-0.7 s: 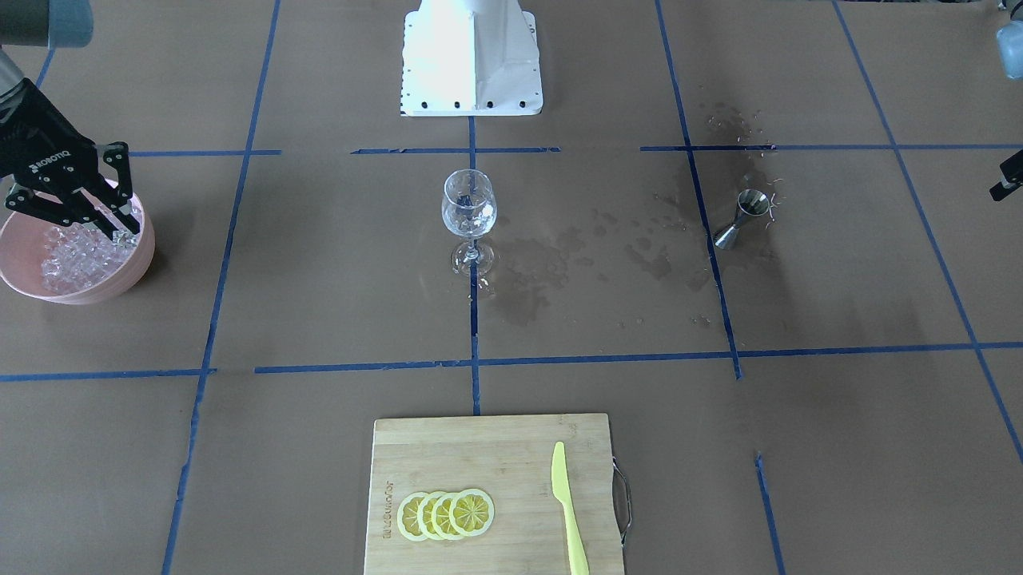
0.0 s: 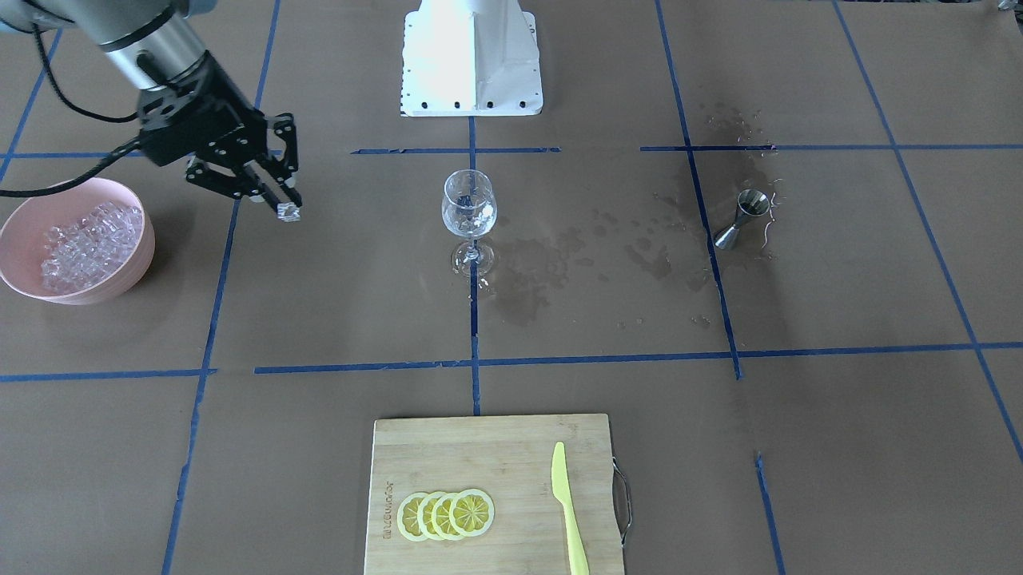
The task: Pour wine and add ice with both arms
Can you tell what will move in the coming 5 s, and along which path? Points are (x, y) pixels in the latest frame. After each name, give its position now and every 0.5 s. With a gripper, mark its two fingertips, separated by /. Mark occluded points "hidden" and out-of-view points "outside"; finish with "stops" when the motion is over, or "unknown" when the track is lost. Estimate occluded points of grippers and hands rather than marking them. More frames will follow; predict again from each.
clear ice cube: (288, 211) (370, 183) (448, 157) (461, 165) (468, 176) (468, 193) (468, 210) stops
robot's right gripper: (304, 204)/(290, 211) (413, 166)/(399, 171) (459, 154)/(445, 158) (476, 168)/(462, 172) (481, 165)/(455, 171) (496, 153)/(431, 168) (404, 201)/(328, 220) (163, 262)/(69, 292) outside outside outside

